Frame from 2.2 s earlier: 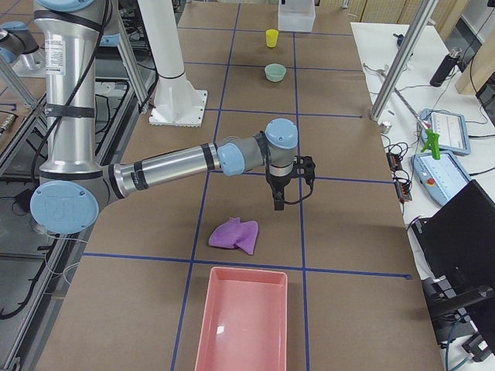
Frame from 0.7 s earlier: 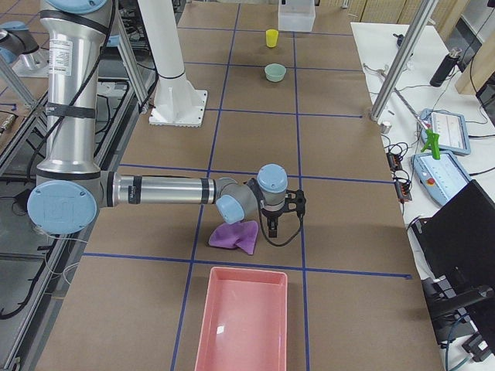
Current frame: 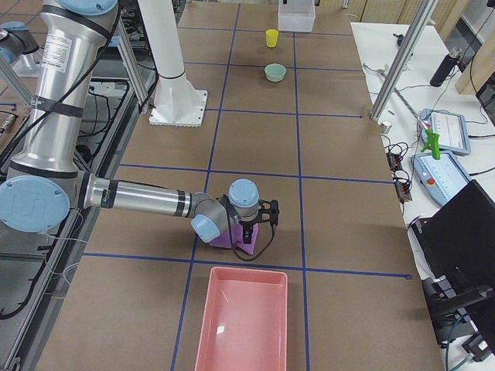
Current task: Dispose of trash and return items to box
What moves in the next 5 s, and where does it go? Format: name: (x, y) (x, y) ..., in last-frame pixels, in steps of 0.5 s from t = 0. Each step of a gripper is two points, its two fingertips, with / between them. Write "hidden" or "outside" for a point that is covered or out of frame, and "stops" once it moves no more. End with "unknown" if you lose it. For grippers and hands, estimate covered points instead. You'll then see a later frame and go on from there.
purple cloth: (235, 235) (235, 235) (237, 226) (240, 211) (246, 254) (246, 300) (244, 338) stops
robot's left gripper: (285, 2)/(283, 8) (284, 2)/(283, 8) (284, 2)/(283, 8) (284, 3)/(283, 9) (283, 4)/(282, 10) (284, 6)/(283, 12) (283, 18)/(284, 25) (275, 22)/(274, 29) (275, 27)/(274, 33) (275, 31)/(274, 37) (273, 34)/(272, 40)
robot's right gripper: (251, 216)/(249, 239) (241, 221)/(240, 240) (241, 225)/(240, 228) (246, 199)/(246, 200) (253, 230)/(253, 231) (253, 296)/(253, 297) (250, 315)/(253, 329) (266, 275)/(272, 307) (269, 262)/(273, 294) (269, 259)/(274, 290) (272, 249)/(276, 280)

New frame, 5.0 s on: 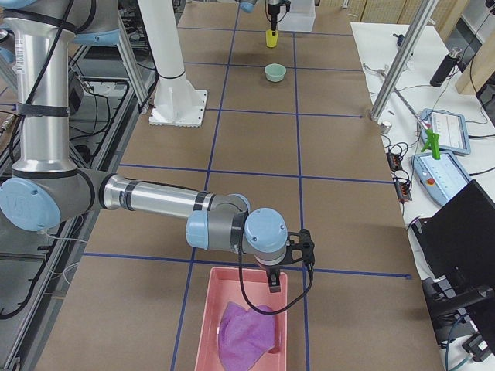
yellow cup: (271, 38) (275, 34) (279, 29) (282, 23) (285, 16) (288, 9) (289, 7) (289, 10) stops
robot's left gripper: (273, 33)/(272, 39) (273, 39)/(273, 40) (275, 35)/(275, 35) (286, 15)/(286, 15) outside (290, 2)/(290, 3) (289, 9)/(289, 9) (290, 11)/(289, 11) (295, 3)/(293, 9) (293, 4)/(294, 10) (275, 39)/(277, 46)
robot's right gripper: (272, 251)/(276, 281) (273, 236)/(276, 265) (277, 206)/(278, 233) (276, 188)/(276, 214) (274, 186)/(274, 211) stops

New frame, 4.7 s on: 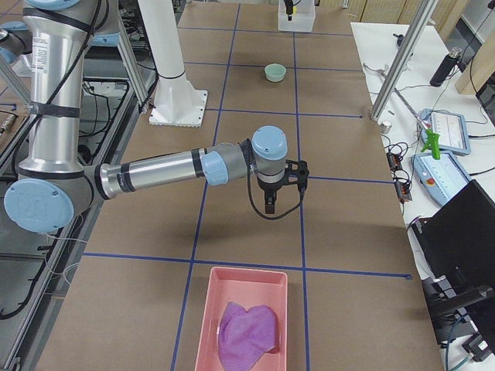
mint green bowl: (275, 73) (275, 73) (275, 73) (273, 74) (273, 64) (279, 37) (285, 14) (288, 1) hidden hidden (295, 8)
robot's left gripper: (287, 18)/(288, 24) (270, 47)/(272, 55) (271, 62)/(273, 70) (268, 72)/(269, 77) (270, 70)/(270, 70) (280, 41)/(280, 41) (284, 11)/(284, 11) outside outside stops

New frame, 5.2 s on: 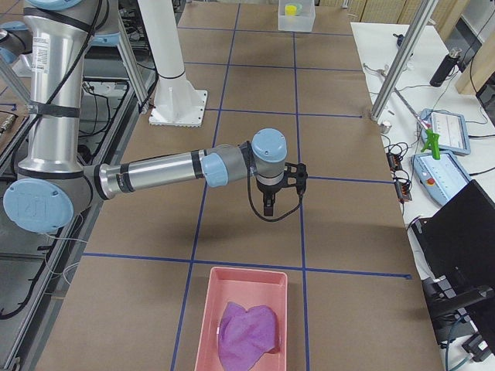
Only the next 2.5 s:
robot's left gripper: outside outside outside (287, 9)/(286, 13) (283, 10)/(282, 16) (282, 8)/(279, 15)

